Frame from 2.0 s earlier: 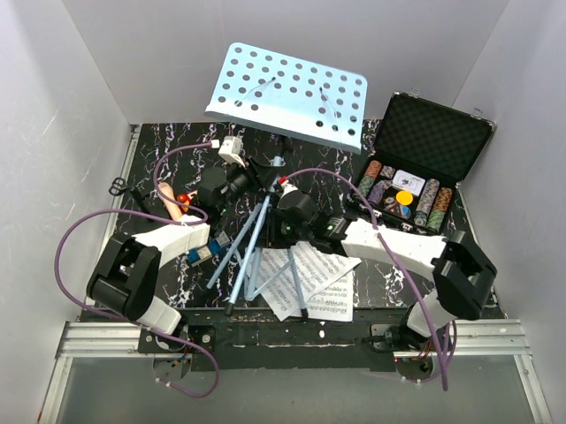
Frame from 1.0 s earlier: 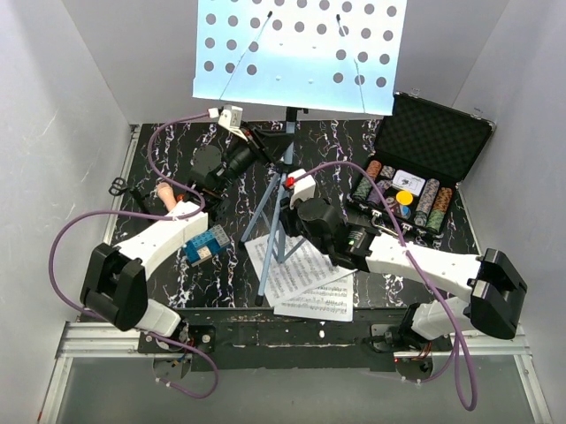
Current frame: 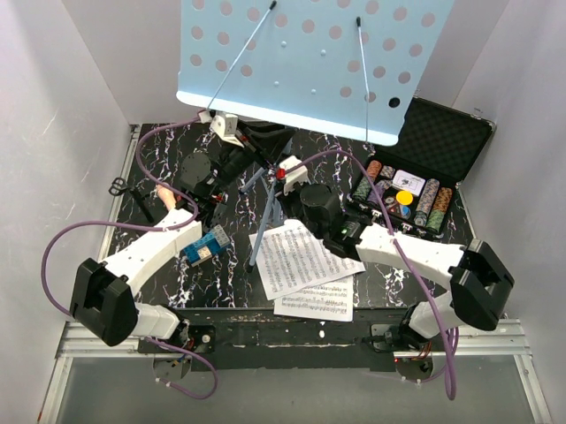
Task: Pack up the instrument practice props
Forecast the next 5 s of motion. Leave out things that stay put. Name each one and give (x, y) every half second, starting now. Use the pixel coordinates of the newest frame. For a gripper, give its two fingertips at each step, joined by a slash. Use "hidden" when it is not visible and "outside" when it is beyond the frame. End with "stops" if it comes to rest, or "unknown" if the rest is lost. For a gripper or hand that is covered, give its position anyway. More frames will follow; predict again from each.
light blue music stand: (297, 99) (293, 105) (288, 110) (287, 115) (290, 115) (291, 110) stops
robot's left gripper: (290, 125)/(295, 129) (277, 139)/(282, 142) (284, 160)/(285, 161) (285, 168)/(286, 168) (280, 153)/(292, 164) (288, 143)/(299, 152) (294, 145)/(300, 150) (296, 142)/(305, 148) (299, 137)/(301, 139) (297, 135)/(304, 141) (293, 136)/(298, 140)
robot's right gripper: (278, 188)/(283, 184) (277, 196)/(281, 192) (281, 197)/(292, 188) (297, 213)/(315, 199) (298, 219)/(317, 208) (299, 210)/(318, 208) (299, 183)/(307, 190) (298, 159)/(301, 166) (290, 163)/(293, 172) stops

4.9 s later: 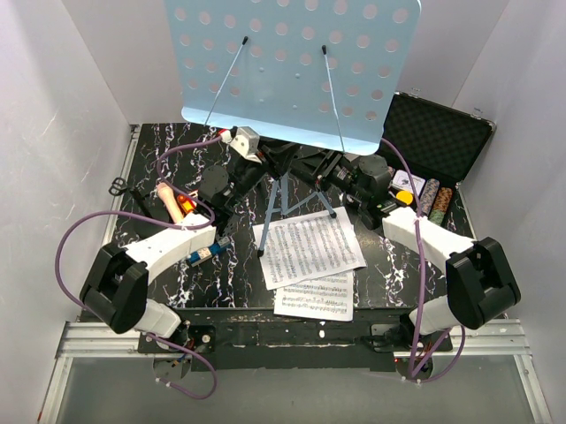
light blue music stand: (288, 107) (288, 107) (288, 107) (287, 106) (284, 106) (290, 102) (295, 100) (302, 100) (314, 101) stops
robot's left gripper: (292, 136)/(299, 140) (293, 131)/(295, 132) (293, 130)/(295, 131) (293, 130)/(295, 131) (292, 129)/(293, 130) (290, 130)/(291, 131) (290, 127)/(291, 128) (290, 128)/(291, 129) (289, 134)/(291, 134) (282, 130)/(284, 131) (276, 135)/(277, 136)
robot's right gripper: (289, 161)/(292, 169) (290, 162)/(293, 169) (290, 162)/(293, 170) (288, 161)/(289, 164) (286, 162)/(286, 162) (294, 155)/(294, 155) (294, 153)/(294, 153) (298, 153)/(298, 153) (305, 160)/(313, 154) (291, 171)/(312, 155) (273, 231)/(299, 214)

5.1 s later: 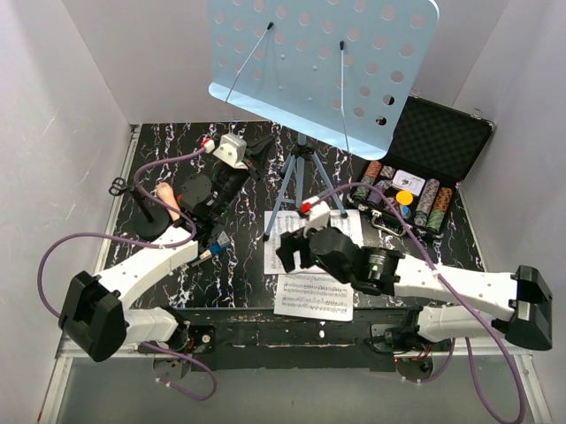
light blue music stand: (314, 101) (314, 101) (314, 101) (314, 101) (311, 101) (314, 104) (321, 106) stops
robot's left gripper: (273, 136)/(274, 137) (267, 136)/(268, 137) (270, 138)/(271, 138) (271, 141)/(273, 141) (271, 141)/(273, 142) (273, 141)/(280, 145) (286, 141)/(300, 150) (296, 125)/(310, 134) (307, 126)/(319, 135) (317, 126)/(321, 130) (317, 126)/(321, 130)
robot's right gripper: (278, 249)/(303, 236) (319, 184)/(329, 198) (313, 159)/(312, 177) (304, 152)/(302, 162) (300, 156)/(300, 157) (305, 163)/(306, 164) (311, 164)/(312, 164) (310, 168)/(319, 170) (317, 193)/(328, 195) (316, 200)/(326, 199) (306, 188)/(319, 186)

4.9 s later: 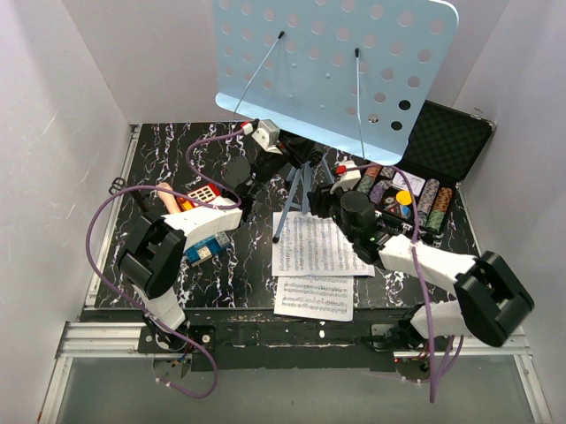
light blue music stand: (325, 106) (325, 105) (325, 100) (315, 94) (290, 115) (288, 139) (289, 162) (290, 172) (285, 191) (286, 207) (288, 218)
robot's left gripper: (316, 126)/(321, 130) (315, 125)/(320, 129) (318, 121)/(323, 125) (310, 105)/(316, 110) (296, 120)/(302, 125) (289, 157)/(296, 160) (292, 171)/(299, 174) (295, 178)/(302, 180) (288, 191)/(296, 192) (287, 198)/(294, 199) (290, 213)/(291, 214)
robot's right gripper: (309, 192)/(321, 189) (301, 175)/(306, 174) (304, 176)/(309, 174) (298, 167)/(303, 165) (291, 203)/(296, 201) (287, 240)/(292, 238) (289, 251)/(294, 250) (289, 256)/(293, 256) (289, 263)/(294, 262) (289, 263)/(293, 263) (297, 256)/(301, 257)

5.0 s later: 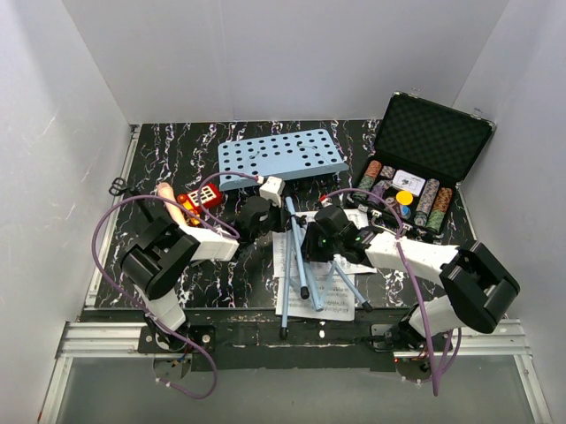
robot's left gripper: (290, 214)/(291, 214) (289, 213)/(290, 214) (265, 196)/(281, 200) (261, 207)/(279, 209) (264, 226)/(278, 226) (261, 240)/(274, 238) (258, 249)/(271, 247) (255, 249)/(268, 247) (243, 243)/(262, 241) (213, 234)/(243, 226) (226, 245)/(254, 240)
robot's right gripper: (297, 256)/(301, 256) (295, 256)/(299, 257) (286, 256)/(293, 257) (295, 246)/(313, 247) (281, 252)/(302, 250) (293, 268)/(295, 268) (284, 276)/(286, 276) (276, 275)/(284, 275) (286, 249)/(303, 247) (344, 242)/(367, 240) (339, 280)/(358, 283)

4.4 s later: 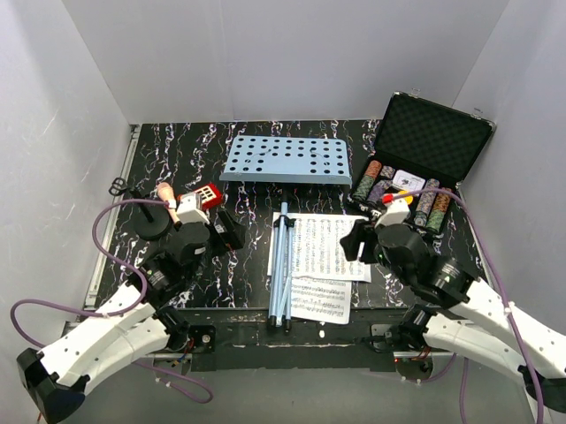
white sheet music page: (318, 269) (318, 269) (318, 269) (323, 265) (334, 255) (347, 249) stops
robot's left gripper: (215, 233)/(245, 226) (223, 243)/(252, 238) (243, 253)/(269, 248) (245, 256)/(270, 250) (245, 256)/(270, 251) (245, 256)/(270, 251) (245, 257)/(269, 251) (240, 257)/(264, 251) stops
robot's right gripper: (341, 240)/(363, 238) (340, 274)/(360, 275) (338, 303)/(355, 309) (337, 317)/(345, 320) (355, 306)/(355, 306) (373, 295)/(373, 295) (347, 289)/(347, 289) (350, 285)/(350, 285) (349, 289)/(354, 295) (354, 268)/(373, 284) (360, 255)/(380, 272)

